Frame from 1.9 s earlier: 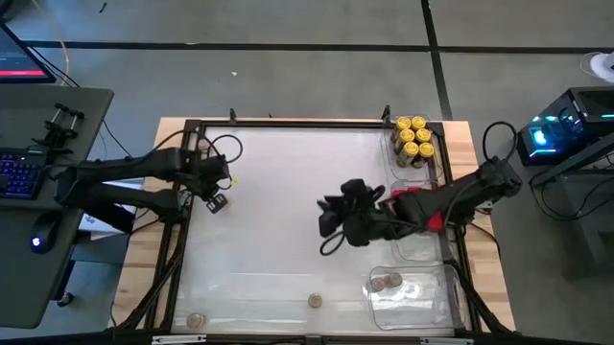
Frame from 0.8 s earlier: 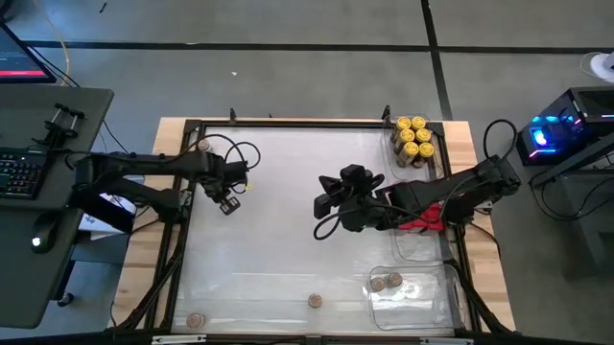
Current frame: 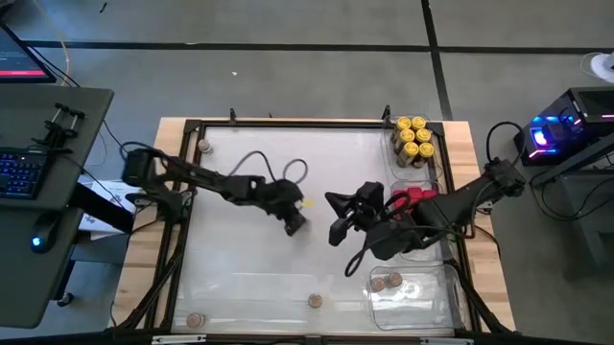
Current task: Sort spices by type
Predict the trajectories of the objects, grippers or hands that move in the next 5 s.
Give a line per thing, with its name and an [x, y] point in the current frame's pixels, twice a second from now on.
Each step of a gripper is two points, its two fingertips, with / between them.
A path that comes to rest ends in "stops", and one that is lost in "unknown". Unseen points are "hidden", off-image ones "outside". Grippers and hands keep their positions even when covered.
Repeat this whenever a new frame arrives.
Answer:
robot's left gripper: [300, 222]/[300, 222] [338, 230]/[338, 230] [287, 185]/[287, 185] [261, 198]/[261, 198] [261, 206]/[261, 206] [259, 211]/[259, 211] [260, 211]/[260, 211] [260, 208]/[260, 208] stops
robot's right gripper: [326, 195]/[326, 195] [328, 186]/[328, 186] [323, 197]/[329, 189] [324, 227]/[332, 205] [325, 246]/[330, 226] [328, 253]/[334, 233] [329, 253]/[336, 234] [327, 246]/[332, 233] [347, 268]/[353, 258] [413, 292]/[424, 284] [409, 284]/[420, 278]

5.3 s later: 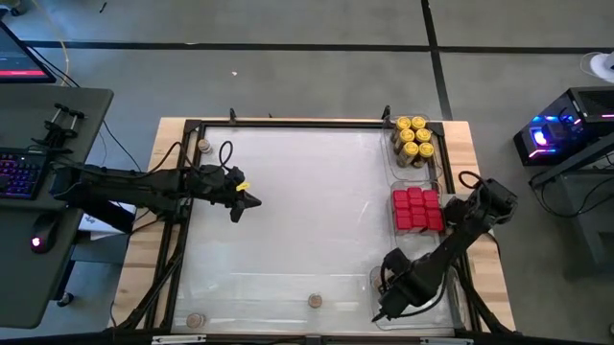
spice jar with brown lid: [378, 285] [378, 285] [378, 285] [378, 285] hidden hidden hidden hidden hidden [390, 275] [390, 275]
spice jar with brown lid: hidden hidden hidden [389, 278] hidden hidden hidden hidden hidden [405, 276] [405, 276]
robot's left gripper: [261, 204]/[261, 204] [261, 204]/[261, 204] [261, 205]/[261, 205] [261, 205]/[261, 205] [261, 205]/[261, 205] [260, 205]/[260, 205] [260, 207]/[260, 207] [260, 207]/[260, 207] [260, 209]/[260, 209] [243, 173]/[243, 173] [215, 128]/[215, 128]
robot's right gripper: [402, 282]/[412, 275] [399, 283]/[410, 277] [398, 282]/[416, 271] [399, 314]/[408, 306] [386, 301]/[387, 301] [384, 299]/[384, 299] [375, 289]/[375, 289] [374, 285]/[374, 285] [383, 284]/[383, 284] [354, 226]/[354, 226] [333, 213]/[333, 213]

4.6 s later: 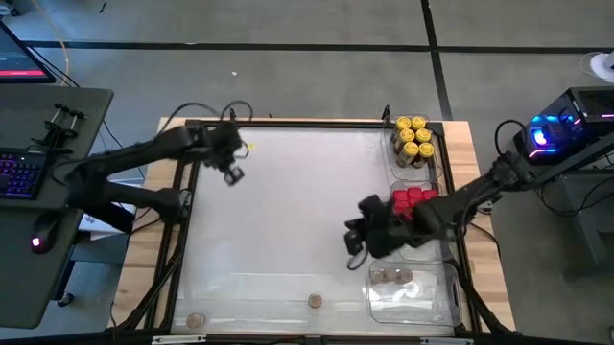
robot's left gripper: [234, 163]/[234, 163] [210, 130]/[210, 130] [203, 144]/[203, 144] [206, 147]/[206, 147] [241, 161]/[241, 161] [201, 143]/[201, 143] [198, 137]/[198, 137] [212, 141]/[212, 141] [251, 154]/[251, 154] [298, 185]/[298, 185] [299, 175]/[299, 175]
robot's right gripper: [347, 224]/[347, 224] [334, 213]/[334, 213] [334, 213]/[334, 213] [333, 212]/[333, 212] [332, 207]/[332, 207] stops

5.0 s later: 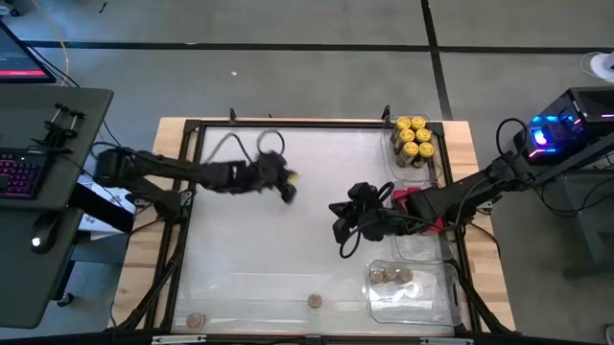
spice jar with brown lid: hidden [286, 189] [299, 202] [305, 204] [311, 207] hidden hidden hidden hidden hidden hidden
robot's left gripper: [299, 175]/[299, 175] [271, 178]/[271, 178] [289, 199]/[289, 199] [310, 218]/[310, 218] [257, 165]/[257, 165] [230, 176]/[230, 176] [228, 183]/[228, 183] [228, 187]/[228, 187] [230, 180]/[230, 180] [232, 176]/[232, 176] [245, 180]/[245, 180]
robot's right gripper: [329, 206]/[329, 206] [329, 207]/[329, 207] [329, 208]/[329, 208] [328, 208]/[328, 208] [302, 212]/[307, 204] [307, 218]/[313, 200] [304, 213]/[311, 195] [308, 216]/[315, 199] [310, 211]/[314, 201] [325, 225]/[329, 215] [401, 284]/[411, 275]

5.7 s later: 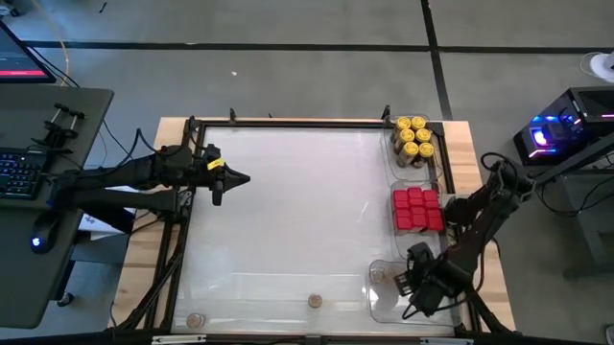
robot's left gripper: [250, 179]/[250, 179] [250, 179]/[250, 179] [250, 179]/[250, 179] [250, 179]/[250, 179] [250, 179]/[250, 179] [250, 179]/[250, 179] [249, 183]/[249, 183] [248, 188]/[248, 188] [245, 192]/[245, 192] stops
robot's right gripper: [413, 280]/[424, 276] [410, 275]/[424, 269] [418, 283]/[430, 276] [424, 294]/[424, 294] [418, 285]/[419, 285] [427, 302]/[427, 302] [336, 252]/[336, 252] [277, 271]/[277, 260] [312, 296]/[312, 276] [314, 313]/[314, 293] [313, 306]/[314, 290]

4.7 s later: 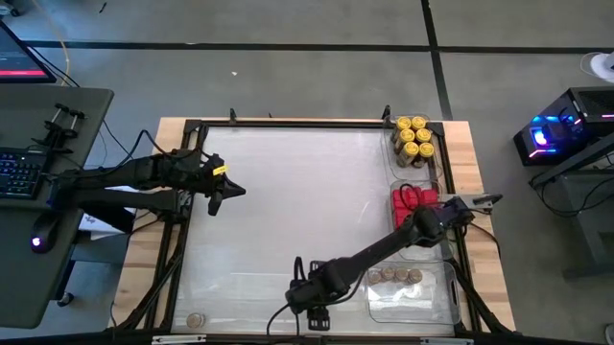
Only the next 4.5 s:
robot's left gripper: [245, 192]/[245, 192] [245, 191]/[245, 191] [251, 188]/[251, 188] [257, 190]/[257, 190] stops
robot's right gripper: [314, 313]/[315, 293] [313, 301]/[314, 290] [343, 266]/[348, 254] [415, 287]/[424, 277] [430, 275]/[440, 269] [427, 271]/[436, 265] [425, 271]/[437, 264] [431, 271]/[440, 265] [446, 287]/[446, 287] [443, 276]/[443, 276]

